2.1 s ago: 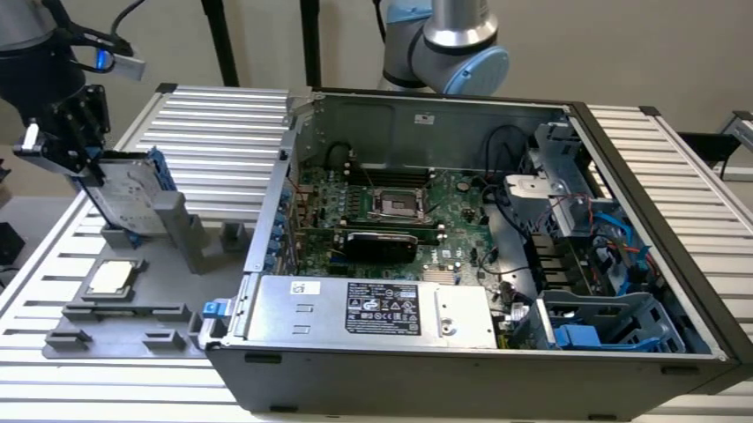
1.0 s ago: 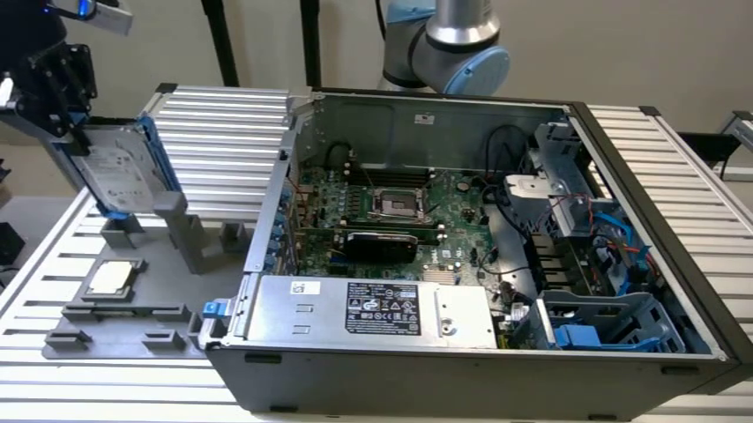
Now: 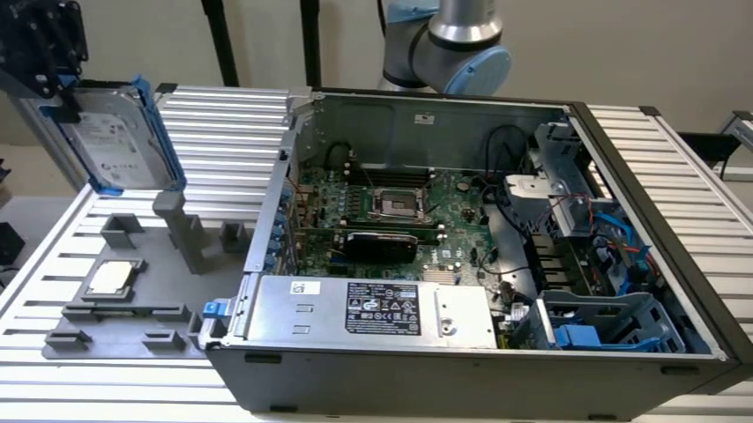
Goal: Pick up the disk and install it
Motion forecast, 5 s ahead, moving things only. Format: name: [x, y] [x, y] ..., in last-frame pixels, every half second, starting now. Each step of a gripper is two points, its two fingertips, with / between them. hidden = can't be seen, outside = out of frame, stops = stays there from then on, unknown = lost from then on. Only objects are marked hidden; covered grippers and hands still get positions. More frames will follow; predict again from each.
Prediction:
hard disk in blue caddy: [118, 137] [125, 122] [137, 104] [151, 86] [166, 75] [183, 65] [202, 63] [222, 64] [241, 69] [260, 75] [282, 80]
gripper: [84, 107]/[74, 119] [89, 89]/[79, 101] [102, 71]/[92, 82] [117, 51]/[107, 63] [131, 32]/[122, 43] [150, 22]/[141, 33] [170, 18]/[162, 29] [191, 19]/[183, 31] [211, 25]/[205, 37] [230, 31]/[224, 44] [250, 38]/[245, 51]

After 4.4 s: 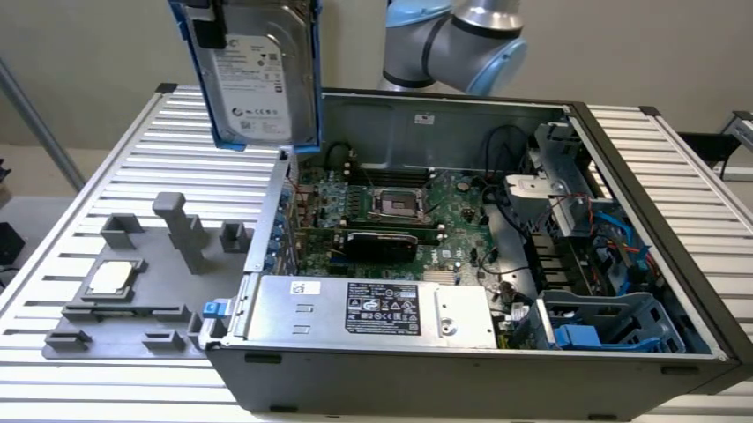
hard disk in blue caddy: [255, 74] [278, 79] [300, 84] [326, 90] [354, 96] [381, 103] [411, 109] [441, 116] [472, 123] [502, 129] [531, 140]
gripper: [226, 30]/[220, 42] [246, 37]/[241, 49] [269, 43]/[265, 56] [294, 49]/[291, 63] [321, 55]/[319, 69] [348, 61]/[348, 75] [376, 67]/[376, 82] [404, 72]/[406, 88] [433, 79]/[437, 95] [463, 86]/[469, 103] [494, 94]/[502, 111]

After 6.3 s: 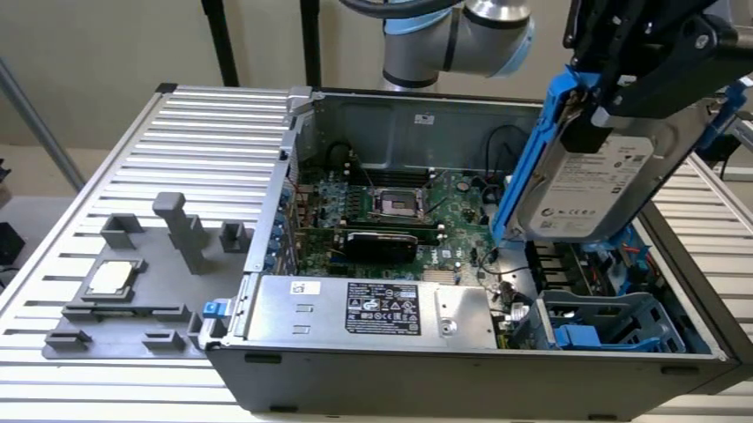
hard disk in blue caddy: [606, 168] [623, 180] [640, 191] [656, 202] [673, 214] [680, 219] [680, 219] [680, 220] [675, 225] [668, 234] [661, 240]
gripper: [567, 123]/[579, 143] [591, 137]/[605, 159] [618, 152]/[635, 176] [653, 163]/[671, 187] [678, 171]/[698, 196] [680, 172]/[700, 197] [680, 172]/[700, 197] [680, 172]/[700, 197] [675, 178]/[694, 203] [667, 185]/[685, 210] [660, 191]/[678, 216]

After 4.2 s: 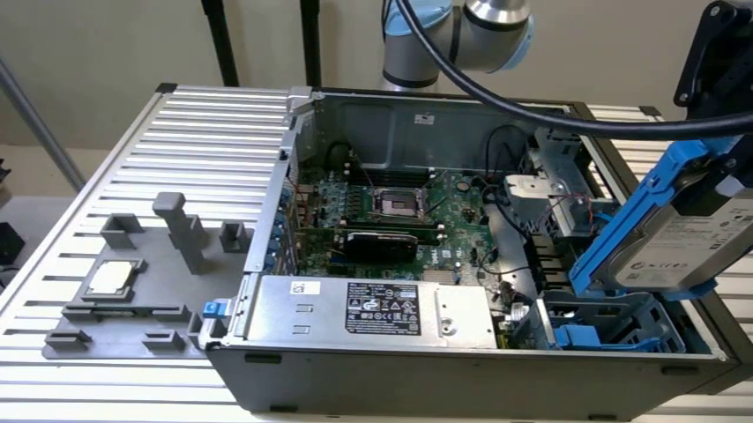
hard disk in blue caddy: [673, 228] [665, 236] [659, 241] [656, 244] [653, 247] [650, 249] [647, 252] [645, 253] [643, 255] stops
gripper: [671, 181]/[690, 206] [664, 188]/[682, 213] [659, 193]/[677, 218] [655, 198]/[672, 222] [649, 204]/[665, 229] [646, 208]/[662, 232] [644, 209]/[661, 234] [643, 211]/[659, 235] [641, 214]/[657, 238] [639, 216]/[654, 241] [637, 218]/[652, 243]

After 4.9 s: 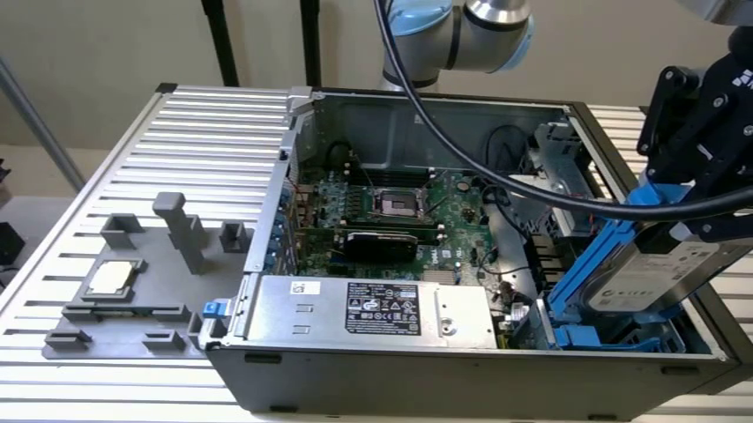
hard disk in blue caddy: [640, 257] [638, 259] [637, 260] [637, 261] [636, 261] [635, 261] [635, 261] [633, 264] [630, 268] [627, 273] [625, 275]
gripper: [637, 218]/[653, 242] [636, 220]/[651, 244] [634, 222]/[649, 246] [634, 223]/[649, 248] [633, 224]/[648, 248] [631, 223]/[646, 247] [631, 224]/[645, 248] [627, 227]/[642, 251] [624, 231]/[638, 255] [620, 236]/[634, 259] [617, 239]/[630, 263]

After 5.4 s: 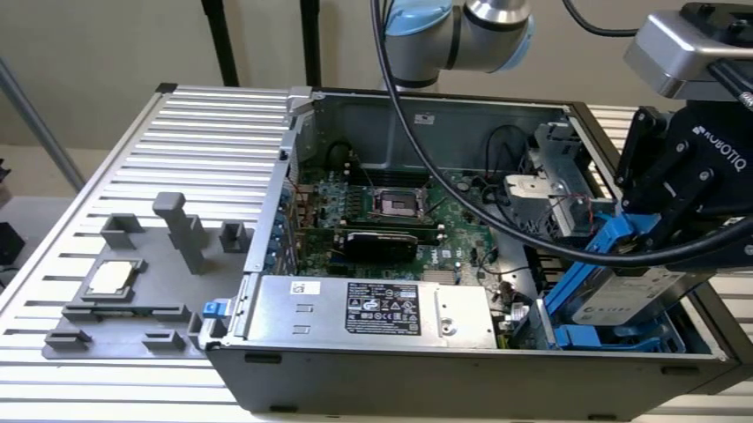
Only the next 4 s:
hard disk in blue caddy: [624, 277] [604, 305] [593, 322] stops
gripper: [615, 242]/[628, 266] [613, 244]/[626, 269] [610, 242]/[627, 274] [620, 242]/[637, 274] [625, 242]/[643, 274] [628, 250]/[638, 267] [633, 258]/[633, 259] stops

